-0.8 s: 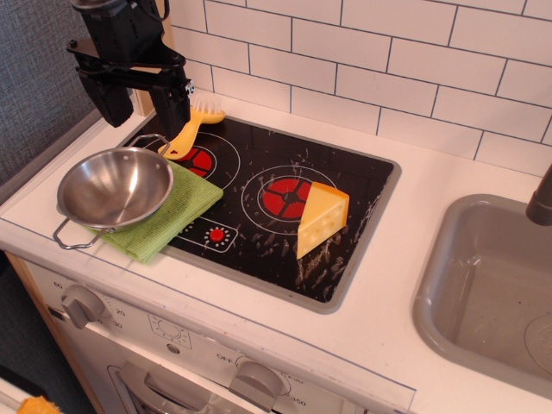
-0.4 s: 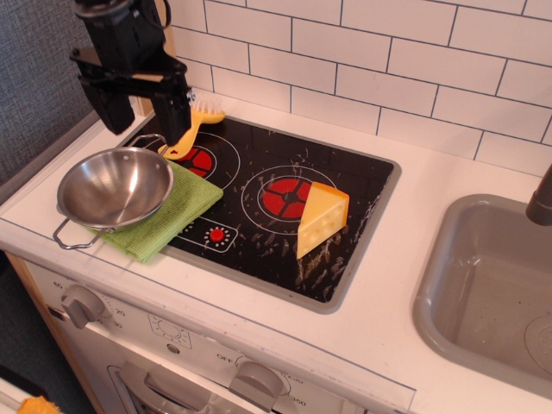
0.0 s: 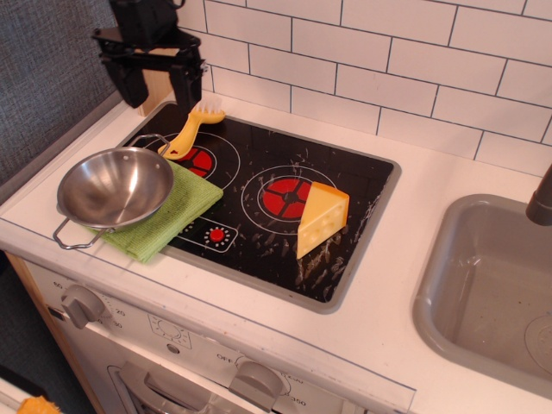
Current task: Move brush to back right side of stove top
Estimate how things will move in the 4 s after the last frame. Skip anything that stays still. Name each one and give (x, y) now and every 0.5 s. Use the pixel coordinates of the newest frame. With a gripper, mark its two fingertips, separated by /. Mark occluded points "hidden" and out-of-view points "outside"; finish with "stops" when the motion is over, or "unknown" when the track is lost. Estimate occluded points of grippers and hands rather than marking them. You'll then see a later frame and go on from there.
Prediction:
yellow dish brush: (192, 128) (192, 128) (185, 124) (177, 122) (216, 131) (266, 142) (317, 153) (311, 155) (311, 155)
black robot gripper: (136, 104)/(189, 113) (164, 127)/(210, 137) (168, 131)/(198, 138) (161, 130)/(184, 136) (199, 139)/(223, 146) (250, 150)/(273, 158) (301, 161)/(324, 171) (291, 150)/(331, 170) (233, 131)/(283, 149)

